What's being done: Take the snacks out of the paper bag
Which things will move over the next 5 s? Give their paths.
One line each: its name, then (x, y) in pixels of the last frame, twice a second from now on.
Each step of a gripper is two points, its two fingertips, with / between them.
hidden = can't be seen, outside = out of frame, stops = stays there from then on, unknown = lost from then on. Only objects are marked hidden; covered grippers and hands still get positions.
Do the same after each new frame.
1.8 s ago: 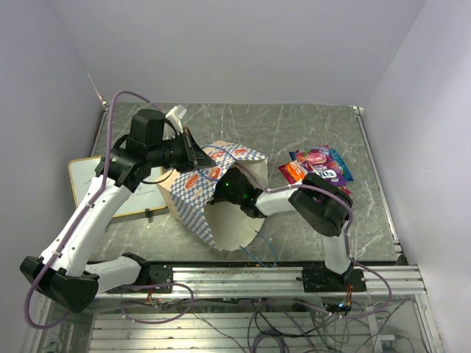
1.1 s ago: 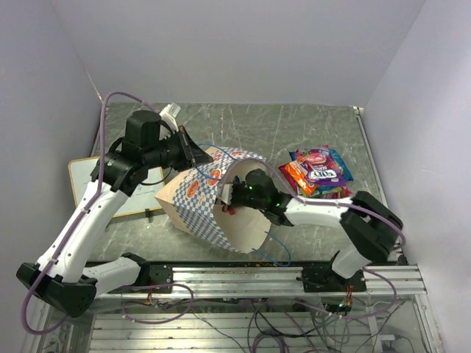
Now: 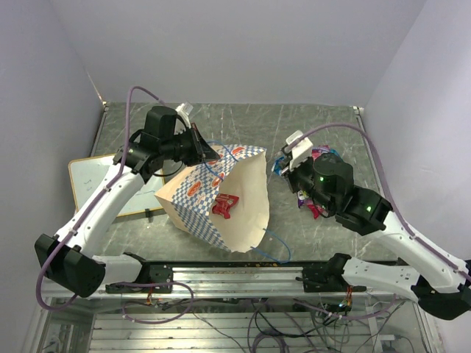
blue M&M's packet: (284, 164) hidden (322, 163) stops
robot's left gripper: (219, 157)/(219, 157) (219, 157)/(219, 157) (218, 158)/(218, 158) (221, 156)/(221, 156) (219, 160)/(219, 160) (213, 169)/(213, 169) (213, 170)/(213, 170) (211, 169)/(211, 169) stops
robot's right gripper: (280, 164)/(281, 163) (318, 142)/(319, 142) (315, 154)/(316, 153) (303, 150)/(319, 145) (262, 181)/(272, 166) (239, 228)/(237, 211) (230, 223)/(226, 203) (222, 210)/(222, 206) (229, 208)/(229, 206) (220, 214)/(224, 197) (205, 209)/(214, 189)

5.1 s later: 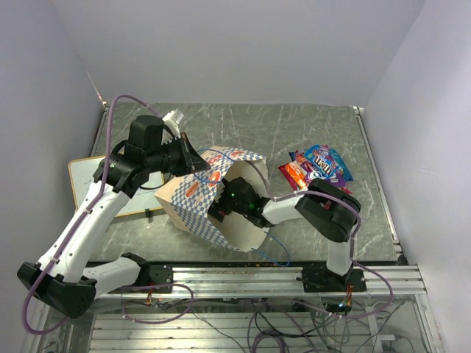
blue checkered paper bag: (216, 198) (217, 199) (219, 200) (219, 199) (214, 178) (209, 171) (205, 172) (200, 173) (193, 182) stops
small red snack packet: (219, 208) (222, 204) (232, 197) (261, 155) (287, 124) (292, 123) (291, 130) (289, 139) (279, 182) (278, 195) (277, 205)
robot's left gripper: (210, 166)/(210, 166) (210, 167)/(210, 167) (212, 163)/(212, 163) (224, 141)/(224, 141) (219, 105)/(219, 105) (234, 101)/(234, 101) (170, 134)/(170, 134) (142, 164)/(142, 164) (133, 196)/(133, 196) (121, 184)/(128, 177) (99, 184)/(124, 165)
robot's right gripper: (207, 209)/(216, 190) (218, 205)/(220, 201) (226, 198)/(227, 193) (253, 157)/(256, 151) (281, 120)/(286, 116) (298, 114)/(304, 111) (294, 116)/(300, 114) (285, 136)/(291, 133) (273, 174)/(277, 172) (267, 189)/(271, 187) (263, 197)/(277, 189)

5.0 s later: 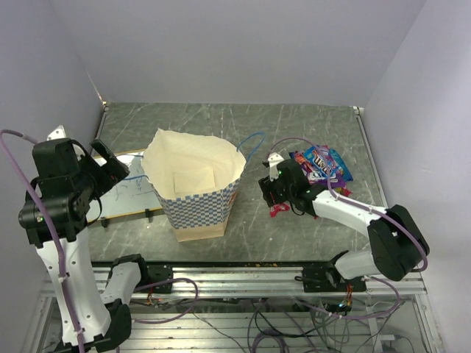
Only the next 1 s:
robot's left gripper: (100, 184)/(125, 165) (105, 147)/(138, 143) (101, 126)/(133, 128)
robot's right gripper: (264, 196)/(277, 189) (272, 146)/(300, 137) (349, 118)/(381, 121)

